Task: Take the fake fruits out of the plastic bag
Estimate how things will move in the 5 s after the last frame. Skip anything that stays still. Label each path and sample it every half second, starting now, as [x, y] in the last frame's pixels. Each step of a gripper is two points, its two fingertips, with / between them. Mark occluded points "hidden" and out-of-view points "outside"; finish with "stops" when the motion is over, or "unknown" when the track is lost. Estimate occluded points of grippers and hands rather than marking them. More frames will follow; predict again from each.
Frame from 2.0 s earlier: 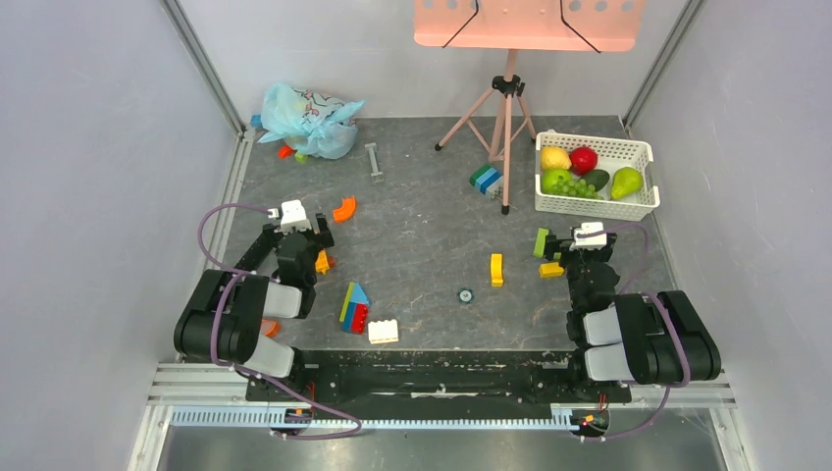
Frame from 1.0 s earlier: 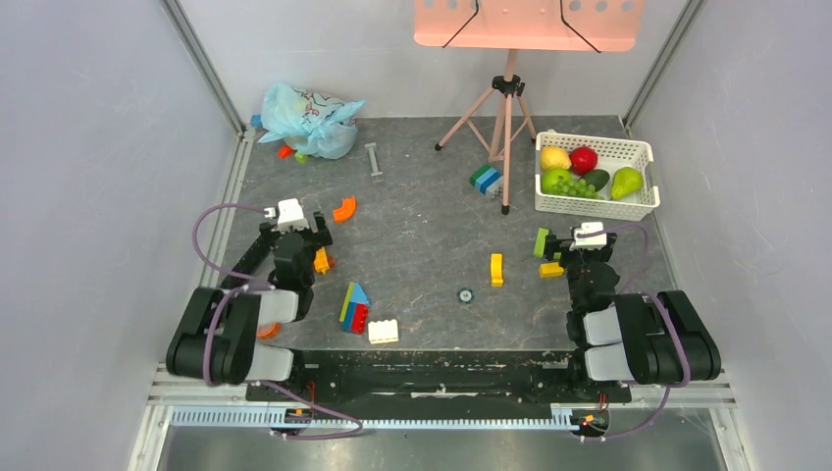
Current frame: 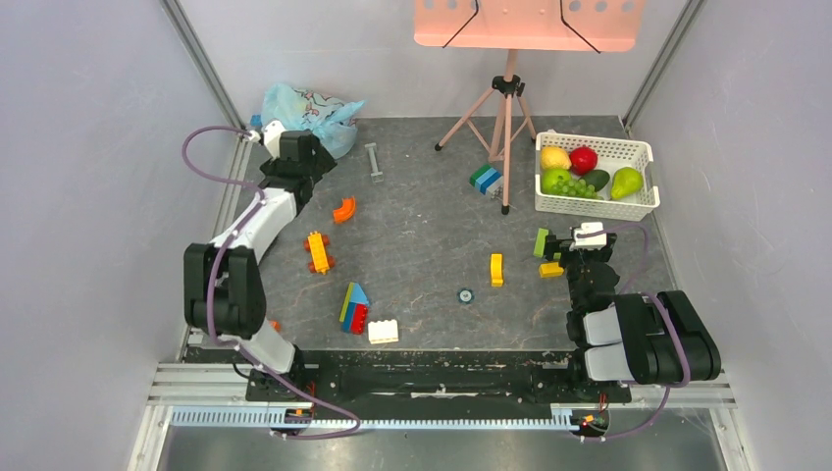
light blue plastic bag: [309, 122] [309, 122] [309, 122] [309, 122] [311, 127] [333, 146] [384, 172] [434, 237] [436, 254] stops
robot's left gripper: [298, 181]/[324, 159] [302, 158]/[325, 136] [307, 143]/[327, 121] [314, 132]/[319, 126] [319, 143]/[319, 143] [331, 126]/[331, 126] [376, 131]/[376, 131] [428, 222]/[428, 222] [428, 255]/[434, 260] [424, 250]/[443, 271] [400, 254]/[422, 278]
robot's right gripper: [550, 229]/[589, 227] [550, 229]/[589, 227] [549, 229]/[589, 227] [549, 229]/[589, 227] [549, 229]/[589, 227] [549, 229]/[588, 227] [549, 229]/[588, 227] [549, 229]/[588, 227] [552, 229]/[592, 229] [544, 218]/[581, 223] [508, 211]/[541, 207]

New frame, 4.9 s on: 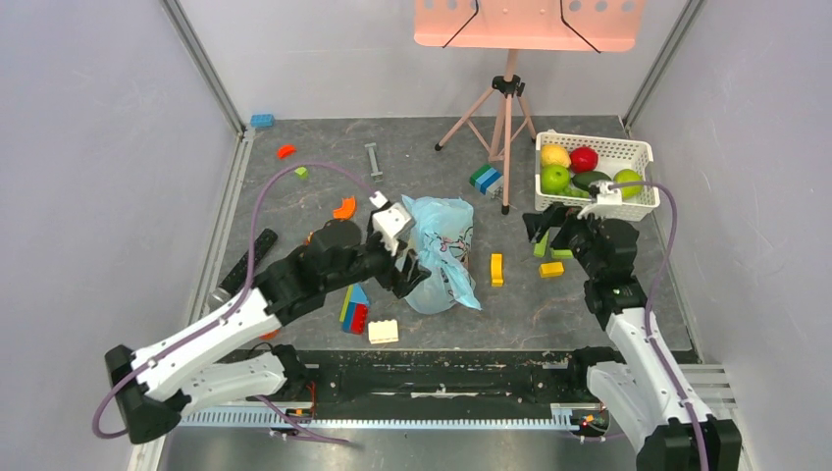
light blue plastic bag: [435, 255] [435, 255] [435, 255] [435, 255] [435, 256] [437, 258] [442, 260] [446, 262] [449, 265] stops
robot's left gripper: [408, 246]/[430, 271] [391, 263]/[414, 282] [404, 254]/[427, 273] [410, 252]/[433, 271] [419, 257]/[432, 268] [419, 259]/[419, 259] [398, 262]/[398, 262] [394, 264]/[394, 264] [418, 261]/[418, 261] [427, 270]/[427, 270] [430, 273]/[430, 273]
robot's right gripper: [523, 215]/[556, 215] [438, 232]/[469, 219] [421, 244]/[452, 233] [430, 240]/[443, 236] [431, 241]/[432, 241] [452, 234]/[453, 233] [490, 231]/[491, 230] [501, 236]/[522, 237] [491, 236]/[516, 208] [479, 246]/[477, 209] [490, 267]/[482, 232]

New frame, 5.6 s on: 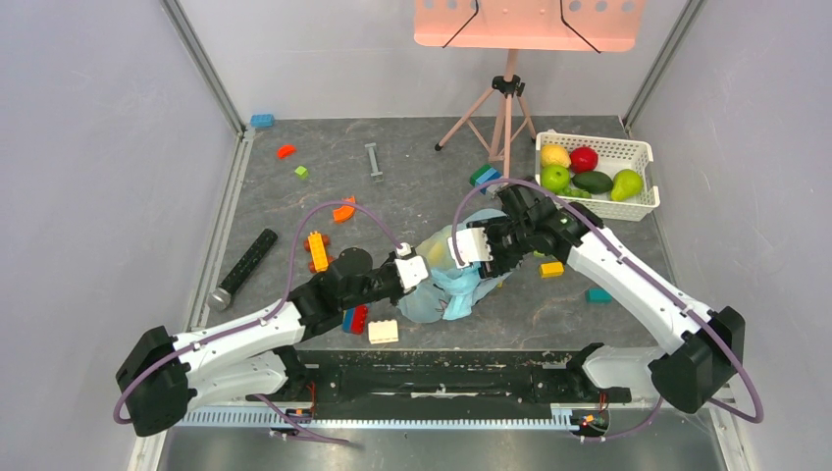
robot's left gripper: [430, 273]/[430, 273] [429, 271]/[429, 271] [417, 249]/[417, 249] [406, 246]/[406, 246] [403, 246]/[403, 246] [404, 236]/[425, 270] [464, 264]/[469, 309] [485, 255]/[496, 295] [483, 243]/[498, 284] [486, 252]/[493, 272] [468, 255]/[468, 255]
robot's right gripper: [487, 265]/[480, 240] [485, 251]/[485, 251] [493, 236]/[493, 235] [508, 225]/[508, 225] [521, 237]/[522, 237] [520, 240]/[520, 240] [515, 240]/[515, 240] [514, 240]/[514, 240] [513, 240]/[513, 240] [514, 239]/[515, 239] [498, 244]/[517, 236]

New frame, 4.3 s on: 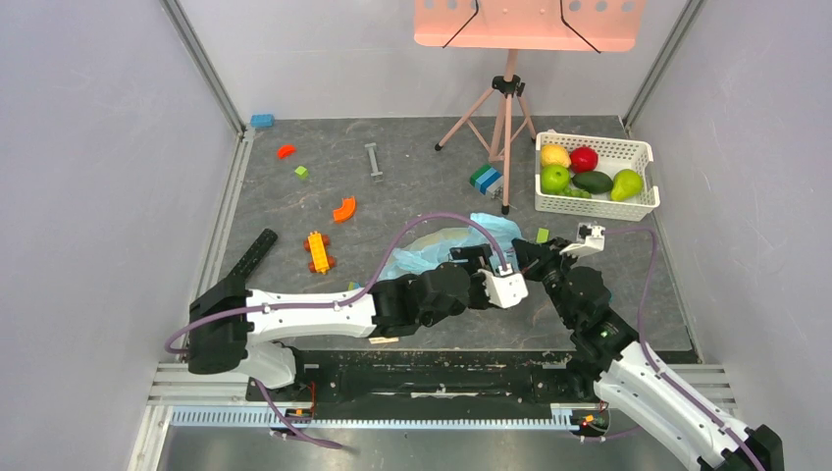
light blue plastic bag: [451, 255] [449, 251] [449, 253] [448, 253] [444, 240] [438, 199] [435, 208] [432, 228] [427, 235] stops
robot's left gripper: [487, 247]/[498, 277] [480, 257]/[480, 257] [453, 259]/[453, 259] [449, 257]/[449, 257] [420, 200]/[420, 200] [395, 97]/[395, 97] [393, 183]/[393, 183] [387, 231]/[387, 231] stops
robot's right gripper: [514, 239]/[514, 239] [504, 242]/[515, 241] [482, 246]/[505, 219] [467, 233]/[478, 210] [471, 184]/[471, 183] [474, 95]/[474, 95] [490, 188]/[492, 187] [487, 235]/[502, 222] [487, 233]/[513, 205] [461, 200]/[484, 174] [399, 219]/[405, 215]

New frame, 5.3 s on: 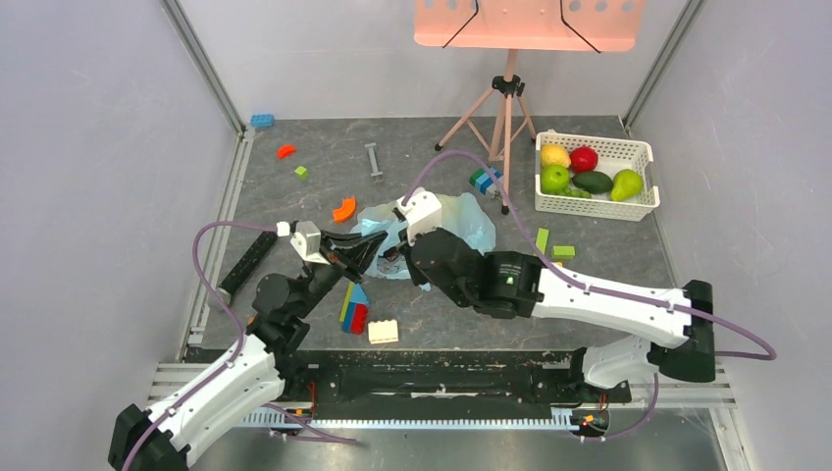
robot's left gripper: [385, 230]/[385, 230] [382, 230]/[382, 230] [373, 231]/[373, 231] [325, 205]/[356, 214] [328, 166]/[349, 171] [426, 212]/[426, 212] [457, 254]/[457, 254] [442, 264]/[442, 264] [435, 258]/[435, 258] [433, 265]/[433, 265] [422, 257]/[422, 257]
robot's right gripper: [404, 248]/[405, 247] [424, 251]/[425, 251] [452, 243]/[452, 243] [442, 244]/[442, 244] [434, 246]/[435, 246] [434, 247]/[434, 247] [435, 249]/[436, 249] [437, 248]/[437, 248] [438, 251]/[438, 251] [439, 249]/[439, 249] [453, 246]/[453, 246]

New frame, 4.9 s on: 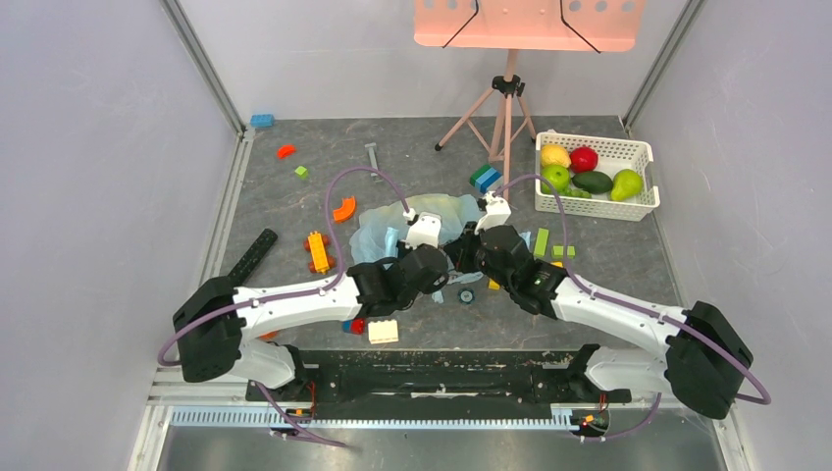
robot's left gripper: [425, 261]/[425, 261] [395, 243]/[395, 243] [378, 230]/[378, 230] [377, 232]/[377, 232] [397, 239]/[397, 239] [400, 239]/[400, 239] [403, 232]/[403, 232] [403, 232]/[403, 232] [406, 225]/[406, 225] [417, 222]/[429, 224] [425, 235]/[426, 235]
robot's right gripper: [446, 246]/[446, 246] [475, 239]/[475, 239] [493, 217]/[494, 217] [483, 215]/[489, 214] [443, 238]/[450, 236] [460, 223]/[468, 221] [436, 238]/[452, 228] [432, 243]/[434, 242] [436, 233]/[438, 232] stops

